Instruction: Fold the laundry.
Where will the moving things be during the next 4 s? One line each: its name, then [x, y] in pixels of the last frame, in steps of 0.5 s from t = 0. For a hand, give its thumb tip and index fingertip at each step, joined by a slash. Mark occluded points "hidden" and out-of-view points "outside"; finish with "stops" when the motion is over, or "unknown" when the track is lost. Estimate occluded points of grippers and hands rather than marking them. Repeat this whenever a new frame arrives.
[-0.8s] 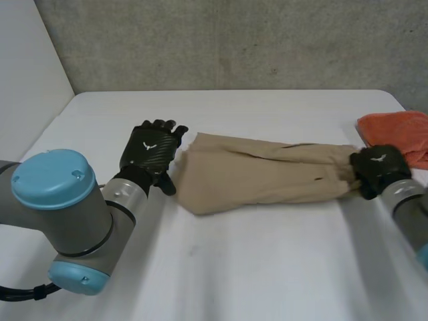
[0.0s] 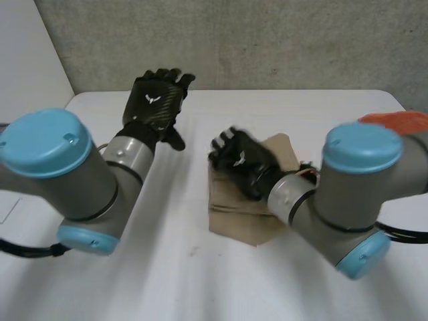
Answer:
khaki shorts: [258, 191] [258, 191] [258, 193] [253, 188] [247, 180] [256, 167] [335, 108] [389, 112] [399, 119]
left gloved robot hand: [181, 147]/[193, 77] [233, 182]/[248, 127] [225, 181]/[247, 125] [223, 183]/[254, 122] [224, 190]/[262, 125] [224, 193]/[264, 125] [223, 193]/[263, 125] [225, 195]/[264, 128] [225, 196]/[264, 130]
right gloved robot hand: [221, 175]/[211, 159] [288, 184]/[274, 133] [302, 178]/[285, 127] [295, 184]/[278, 134] [281, 195]/[265, 149] [284, 175]/[276, 145] [356, 91]/[352, 68] outside outside

